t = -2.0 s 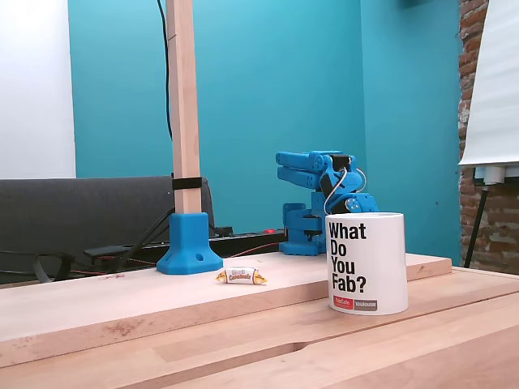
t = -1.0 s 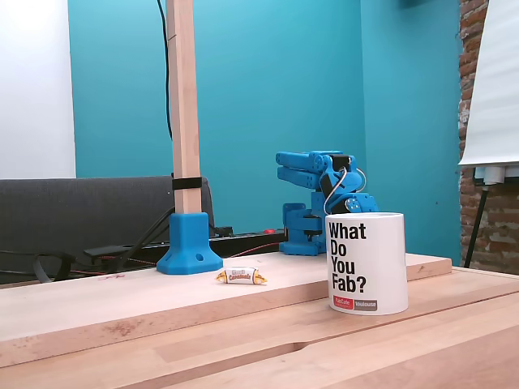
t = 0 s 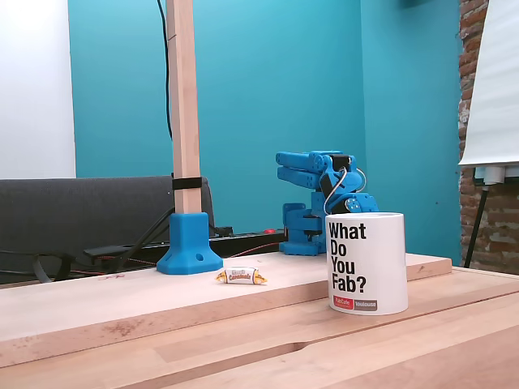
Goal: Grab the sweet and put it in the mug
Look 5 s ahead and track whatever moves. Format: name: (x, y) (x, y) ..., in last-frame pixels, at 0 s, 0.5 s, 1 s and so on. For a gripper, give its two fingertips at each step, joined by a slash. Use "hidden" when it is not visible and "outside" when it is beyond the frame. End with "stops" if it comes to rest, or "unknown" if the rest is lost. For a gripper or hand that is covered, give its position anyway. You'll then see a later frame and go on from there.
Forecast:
blue gripper: (369, 250)/(372, 250) (369, 250)/(372, 250) (369, 250)/(372, 250) (364, 237)/(367, 237) (356, 216)/(359, 217) (345, 199)/(348, 201) (323, 201)/(326, 203) (299, 204)/(302, 206) (271, 209)/(275, 211) (269, 223)/(272, 224) (261, 230)/(264, 231)

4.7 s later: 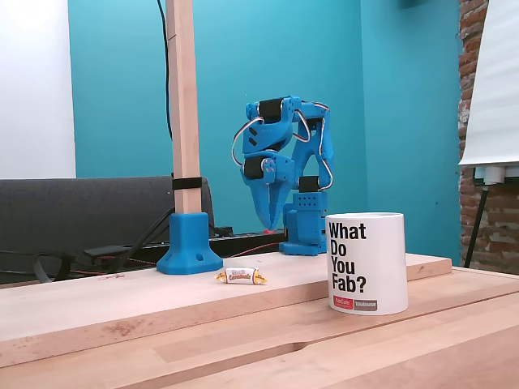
blue gripper: (268, 229)/(272, 229) (256, 231)/(259, 232) (249, 235)/(252, 235) (250, 241)/(252, 241) (242, 250)/(244, 250) (242, 250)/(244, 250) (234, 247)/(237, 247) (218, 251)/(237, 250) (208, 256)/(241, 255) (222, 267)/(255, 263) (227, 272)/(258, 268)

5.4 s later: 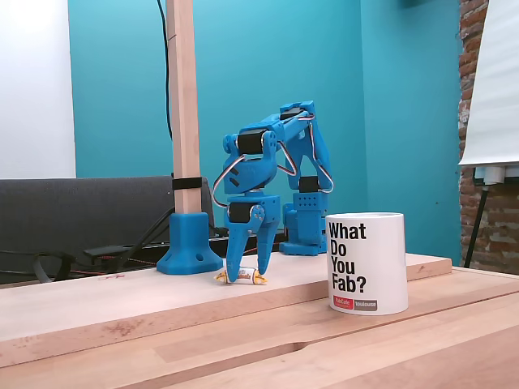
wrapped sweet: (241, 276) (241, 276) (248, 274) (252, 269) (248, 246) (262, 207) (304, 183) (339, 183) (347, 192) (363, 194) hidden
blue gripper: (232, 282)/(262, 274) (232, 284)/(262, 276) (241, 281)/(262, 275) (248, 276)/(262, 270) (245, 252)/(260, 248) (255, 213)/(273, 209) (297, 188)/(317, 184) (332, 188)/(351, 185) (341, 196)/(360, 192) (359, 199)/(376, 194) (360, 199)/(381, 199)

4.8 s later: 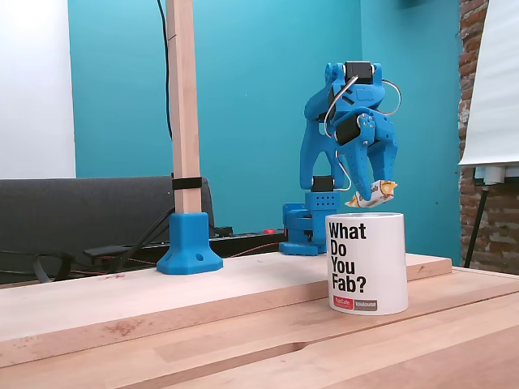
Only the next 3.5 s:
blue gripper: (367, 200)/(384, 195) (353, 198)/(376, 202) (359, 200)/(365, 201) (350, 197)/(352, 196) (339, 214)/(342, 213) (340, 242)/(342, 242) (344, 259)/(346, 258) (344, 259)/(346, 258)

